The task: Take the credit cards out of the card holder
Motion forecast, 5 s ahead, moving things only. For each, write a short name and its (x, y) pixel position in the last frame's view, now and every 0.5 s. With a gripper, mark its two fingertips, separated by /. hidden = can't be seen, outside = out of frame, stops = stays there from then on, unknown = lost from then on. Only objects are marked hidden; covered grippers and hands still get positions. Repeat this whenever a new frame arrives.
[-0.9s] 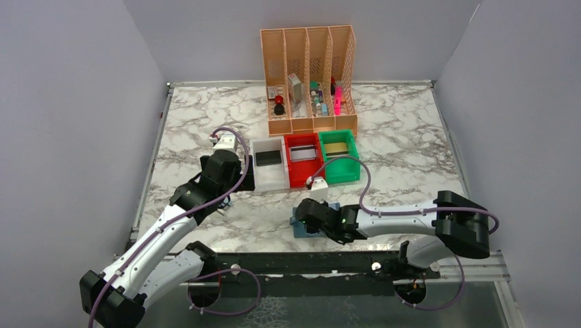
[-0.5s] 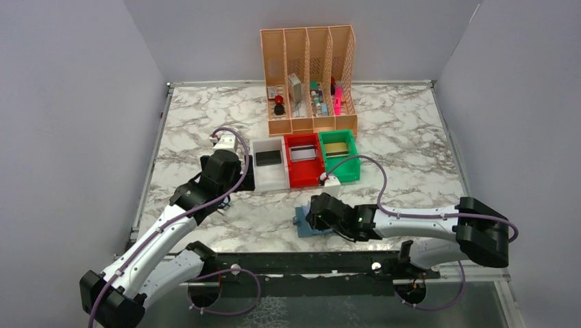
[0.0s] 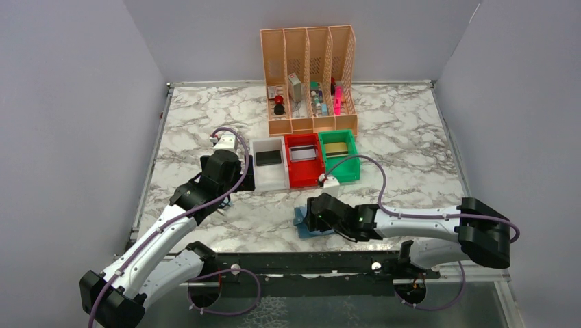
robot's left gripper: (223, 175)/(251, 175) (224, 176)/(252, 176) (224, 176)/(252, 176) (224, 176)/(252, 176) (224, 176)/(252, 177) (224, 176)/(252, 177) (224, 176)/(252, 177) (224, 176)/(252, 177) (224, 176)/(252, 177) (249, 177)/(272, 179) (295, 208)/(312, 216)
robot's right gripper: (305, 220)/(317, 217) (305, 223)/(317, 219) (299, 228)/(315, 221) (299, 226)/(315, 219) (307, 220)/(313, 218) (307, 214)/(313, 212) (307, 212)/(313, 212) (306, 212)/(312, 214) (307, 212)/(314, 214) (312, 211)/(320, 212) (326, 206)/(336, 207)

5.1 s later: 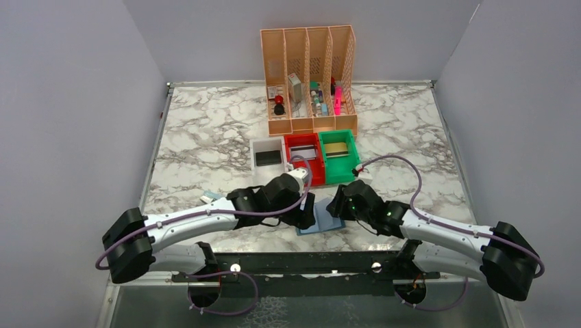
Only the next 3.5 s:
robot's left gripper: (298, 213)/(314, 220) (299, 222)/(316, 225) (303, 219)/(319, 221) (310, 219)/(322, 220) (282, 202)/(307, 206) (222, 166)/(252, 164) (204, 170)/(232, 164) (201, 167)/(230, 161)
robot's right gripper: (328, 207)/(338, 208) (330, 210)/(340, 211) (332, 214)/(340, 215) (330, 213)/(337, 214) (329, 199)/(339, 199) (333, 182)/(357, 180) (350, 164)/(375, 165) (338, 170)/(363, 165)

